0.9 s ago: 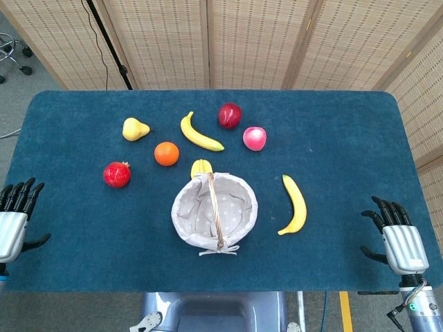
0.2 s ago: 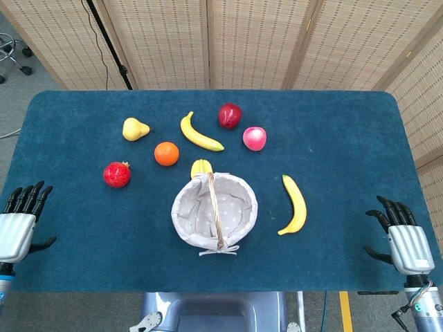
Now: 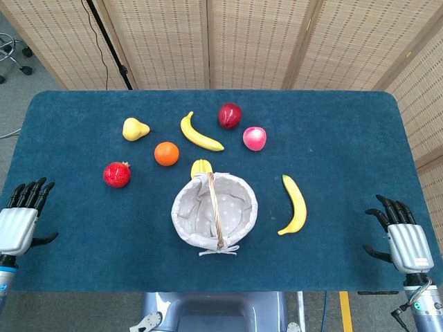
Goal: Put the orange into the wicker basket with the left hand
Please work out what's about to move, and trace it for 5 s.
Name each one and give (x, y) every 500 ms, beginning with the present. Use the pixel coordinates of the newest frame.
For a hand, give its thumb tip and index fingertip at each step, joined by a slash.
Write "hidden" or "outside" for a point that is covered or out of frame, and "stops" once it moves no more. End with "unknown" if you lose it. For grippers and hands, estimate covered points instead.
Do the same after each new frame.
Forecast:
orange: (166, 154) (166, 154) (166, 154) (166, 154) (166, 154) (166, 154) (167, 154) (165, 150) (166, 155) (172, 172) (190, 191)
left robot hand: (58, 233)/(55, 183) (78, 202)/(77, 153) (109, 186)/(113, 140) (146, 188)/(155, 143) (150, 181)/(159, 138) (154, 172)/(164, 129) (165, 172)/(174, 138) (164, 166)/(172, 135) (166, 171)/(175, 141) (173, 189)/(183, 157) (189, 208)/(202, 176)
right robot hand: (363, 246)/(365, 212) (360, 247)/(361, 214) (359, 249)/(360, 216) (359, 250)/(361, 217) (361, 251)/(363, 218) (355, 254)/(356, 221) (354, 256)/(355, 224) (354, 256)/(355, 224) (354, 255)/(356, 223) (358, 253)/(360, 221) (363, 250)/(366, 218)

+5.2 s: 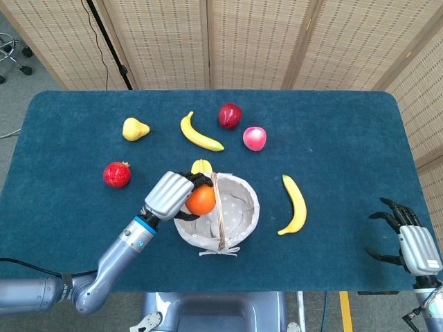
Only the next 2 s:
orange: (200, 199) (202, 213) (228, 207) stops
left robot hand: (199, 216)/(213, 185) (187, 228)/(211, 182) (160, 217)/(178, 167) (96, 201)/(99, 147) (55, 205)/(47, 151)

